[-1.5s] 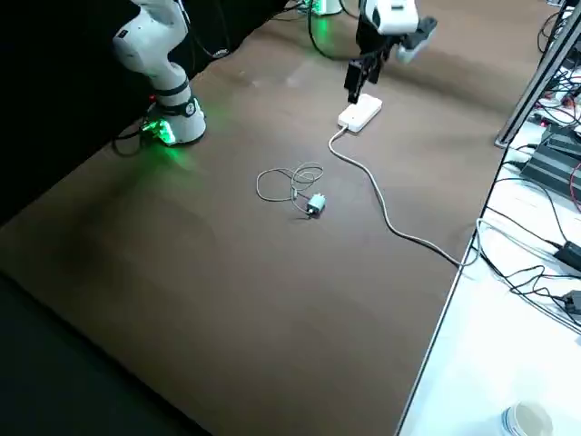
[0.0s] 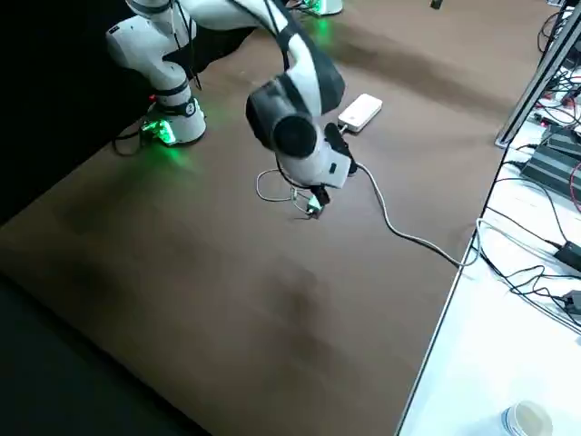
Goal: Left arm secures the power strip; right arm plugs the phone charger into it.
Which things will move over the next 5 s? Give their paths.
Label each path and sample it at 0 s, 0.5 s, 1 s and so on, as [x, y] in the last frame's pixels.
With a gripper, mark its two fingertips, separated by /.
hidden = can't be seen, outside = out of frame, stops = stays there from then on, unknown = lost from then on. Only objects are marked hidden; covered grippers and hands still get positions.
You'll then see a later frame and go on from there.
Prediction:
left gripper: [313, 214]/[325, 188] [320, 216]/[314, 192] [325, 218]/[304, 195] [325, 215]/[303, 195] [325, 212]/[301, 194] [325, 209]/[301, 193] [325, 208]/[303, 193] [326, 206]/[305, 193] [325, 206]/[306, 194] [323, 205]/[308, 196] [323, 201]/[309, 193]
right gripper: [434, 8]/[438, 8] [415, 42]/[419, 41] [398, 72]/[401, 71] [390, 82]/[392, 80] [381, 91]/[383, 89] [375, 98]/[377, 96] [374, 99]/[377, 97] stops

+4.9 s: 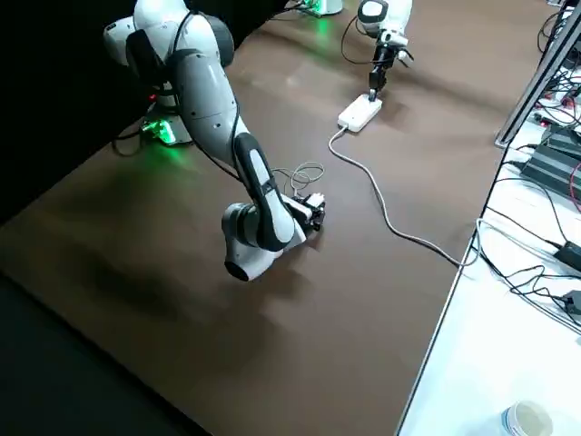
white phone charger with cable: [315, 201] hidden hidden hidden hidden [358, 91] [352, 88] [347, 85] [343, 85] [342, 87] [348, 93]
left gripper: [322, 204]/[309, 197] [325, 178]/[311, 169] [330, 153]/[321, 144] [341, 131]/[339, 121] [351, 113]/[354, 102] [357, 100]/[362, 89] [349, 94]/[356, 84] [342, 89]/[351, 81] [339, 90]/[347, 81] [337, 91]/[345, 83] [344, 97]/[351, 89]

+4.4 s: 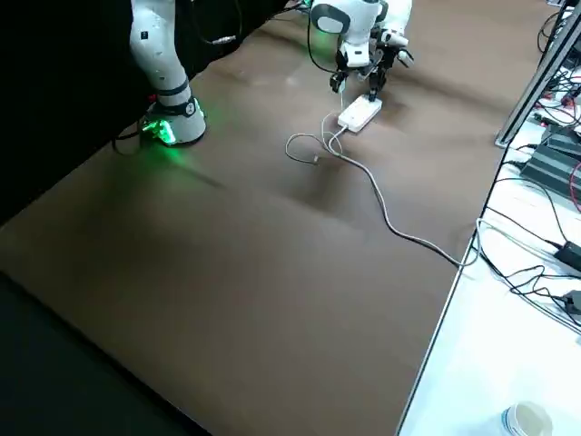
white phone charger with cable: [340, 85] [347, 92] [352, 97] [354, 101] [355, 104] stops
left gripper: [336, 90]/[344, 82] [343, 96]/[350, 88] [347, 101]/[354, 93] [349, 105]/[357, 97] [351, 108]/[359, 99] [351, 109]/[360, 100] [351, 110]/[360, 101] [351, 110]/[360, 102] stops

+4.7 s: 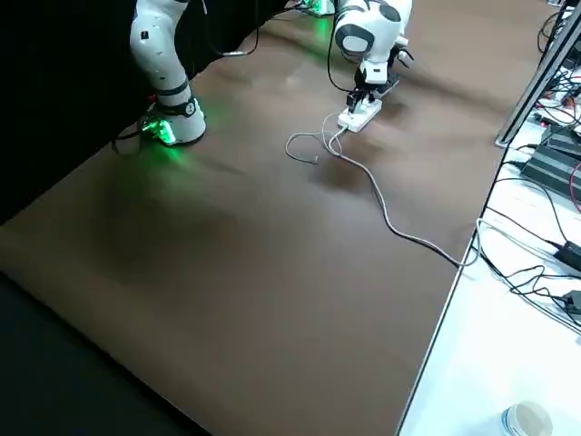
left gripper: [351, 112]/[360, 103] [350, 116]/[362, 102] [350, 119]/[366, 101] [362, 116]/[378, 97] [364, 100]/[382, 78] [357, 71]/[381, 48] [347, 56]/[373, 33] [334, 48]/[361, 26] [332, 42]/[358, 21] stops
right gripper: [371, 101]/[374, 99] [371, 101]/[374, 99] [371, 101]/[374, 99] [372, 100]/[375, 98] [375, 96]/[377, 95] [379, 89]/[382, 88] [402, 63]/[405, 62] [435, 27]/[438, 26] outside outside outside

